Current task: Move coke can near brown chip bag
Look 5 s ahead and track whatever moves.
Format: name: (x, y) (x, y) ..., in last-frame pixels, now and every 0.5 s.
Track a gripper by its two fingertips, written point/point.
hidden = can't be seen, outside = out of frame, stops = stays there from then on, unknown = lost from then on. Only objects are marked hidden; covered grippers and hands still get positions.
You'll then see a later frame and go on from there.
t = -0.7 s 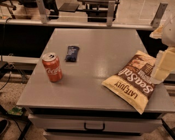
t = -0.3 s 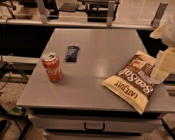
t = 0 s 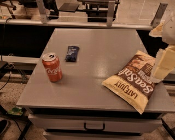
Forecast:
red Coca-Cola can: (52, 67) (52, 67) (52, 67) (52, 67) (52, 67) (52, 67) (52, 67) (52, 67) (52, 67) (52, 68) (55, 65)
robot gripper: (154, 80)/(150, 34) (137, 73)/(134, 25) (112, 66)/(110, 19) (85, 62)/(84, 17) (60, 63)/(61, 20) (54, 69)/(53, 28) (47, 74)/(45, 37) (51, 75)/(47, 41) (54, 75)/(48, 46) (51, 72)/(47, 55) (55, 68)/(51, 52)

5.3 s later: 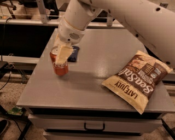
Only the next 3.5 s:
red Coca-Cola can: (59, 61) (73, 56) (81, 54) (84, 52) (92, 50) (101, 50) (106, 52) (109, 53)
robot gripper: (59, 64)/(55, 49) (73, 58)/(70, 44) (80, 56)/(78, 42) (82, 55)/(81, 40) (90, 53)/(90, 38) (98, 53)/(99, 38) (103, 54)/(105, 40) (106, 56)/(109, 41)

